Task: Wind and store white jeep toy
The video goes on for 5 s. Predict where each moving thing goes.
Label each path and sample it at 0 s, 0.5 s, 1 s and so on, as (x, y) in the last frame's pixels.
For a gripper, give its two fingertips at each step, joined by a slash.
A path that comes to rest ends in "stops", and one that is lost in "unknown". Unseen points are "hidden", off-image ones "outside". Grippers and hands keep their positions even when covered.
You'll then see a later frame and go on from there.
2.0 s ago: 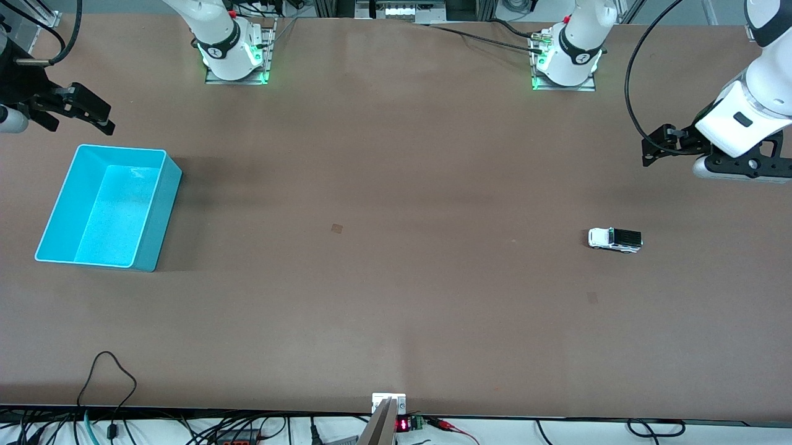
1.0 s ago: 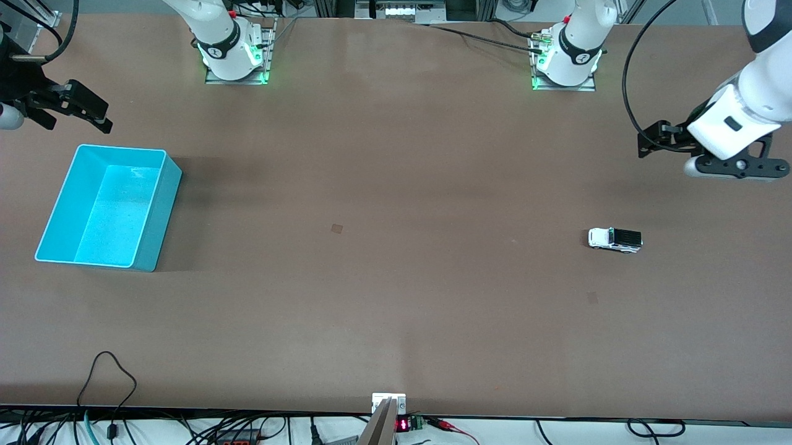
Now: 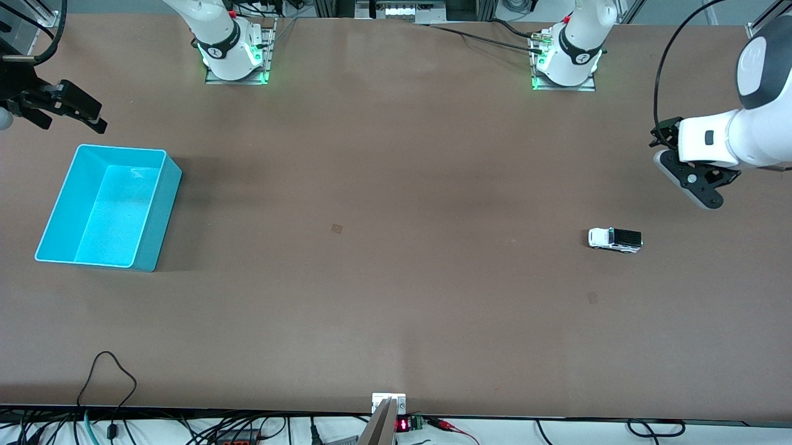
white jeep toy: (615, 240) (615, 240) (615, 240) (615, 240) (615, 240) (616, 240) (645, 240) (687, 239) (689, 239) (685, 236) (662, 235)
robot's left gripper: (654, 144)/(686, 174) (655, 179)/(670, 215) (625, 207)/(630, 239) (620, 221)/(622, 251) (620, 230)/(621, 246) (620, 230)/(621, 246) (647, 229)/(650, 245) (691, 230)/(694, 245) (693, 229)/(696, 245) (689, 216)/(693, 246) (698, 208)/(700, 242)

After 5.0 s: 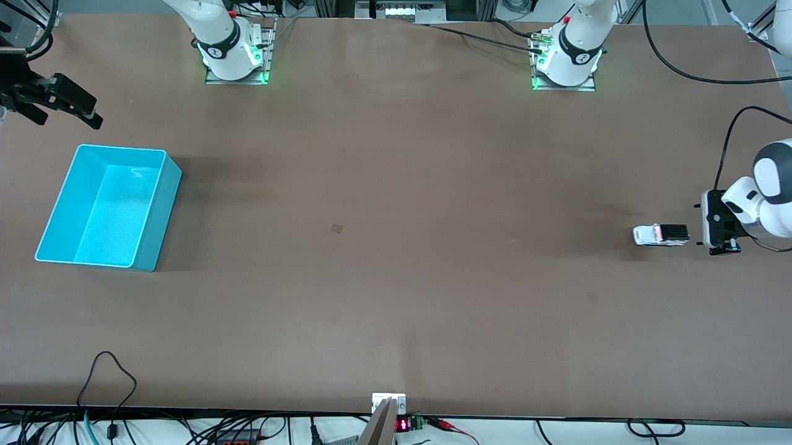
white jeep toy: (661, 235) (608, 235) (534, 234) (452, 232) (374, 232) (313, 231) (272, 230) (254, 230) stops
robot's left gripper: (697, 207)/(700, 241) (683, 187)/(689, 224) (666, 172)/(688, 208) (656, 170)/(693, 199) (654, 172)/(703, 181) (656, 161)/(705, 166) stops
robot's right gripper: (47, 121)/(97, 125) (47, 121)/(97, 124) (47, 121)/(97, 124) (47, 120)/(97, 124) (47, 121)/(97, 124) (47, 120)/(97, 124) (43, 119)/(94, 122) (62, 127)/(112, 122) (127, 172)/(163, 143) (190, 228)/(200, 189) (243, 244)/(249, 210)

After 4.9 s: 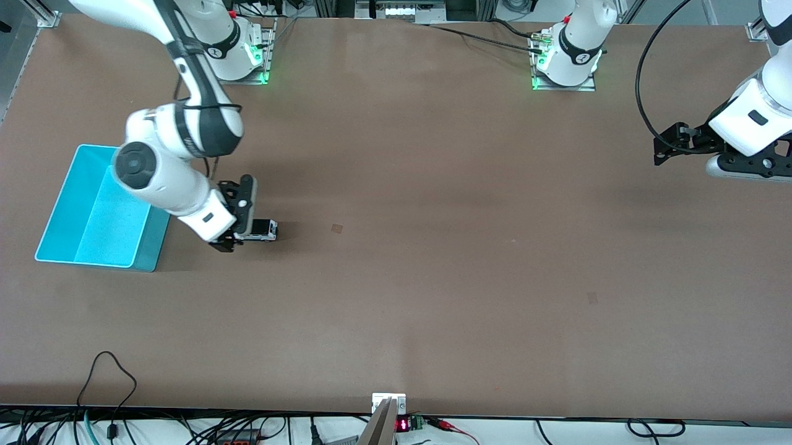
white jeep toy: (254, 230) (254, 230) (254, 230) (254, 231) (247, 236) (208, 238) (148, 234) (115, 215) (112, 201) (119, 198) (125, 198)
robot's right gripper: (238, 243)/(243, 208) (247, 247)/(253, 216) (248, 245)/(255, 214) (252, 242)/(255, 222) (247, 245)/(252, 229) (201, 245)/(213, 230) (146, 237)/(165, 227) (96, 217)/(117, 215) (95, 202)/(114, 203) (109, 202)/(127, 203) (106, 201)/(133, 203)

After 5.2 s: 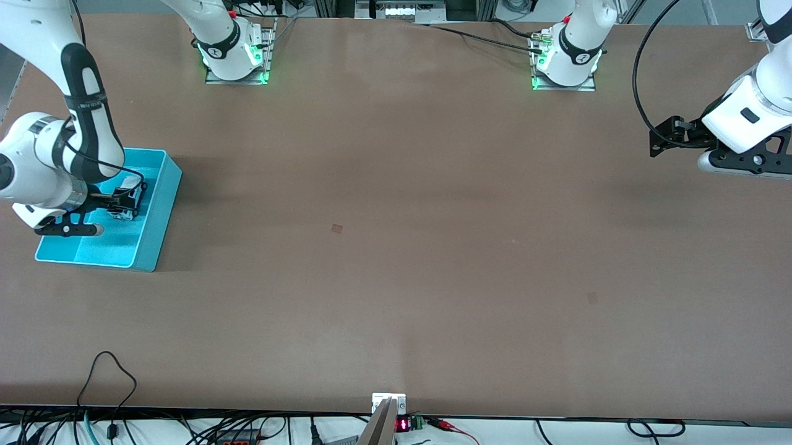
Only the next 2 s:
robot's right gripper: (96, 207)/(130, 207) (76, 215)/(116, 212) (78, 196)/(119, 195) (97, 169)/(141, 172) (82, 150)/(132, 150)

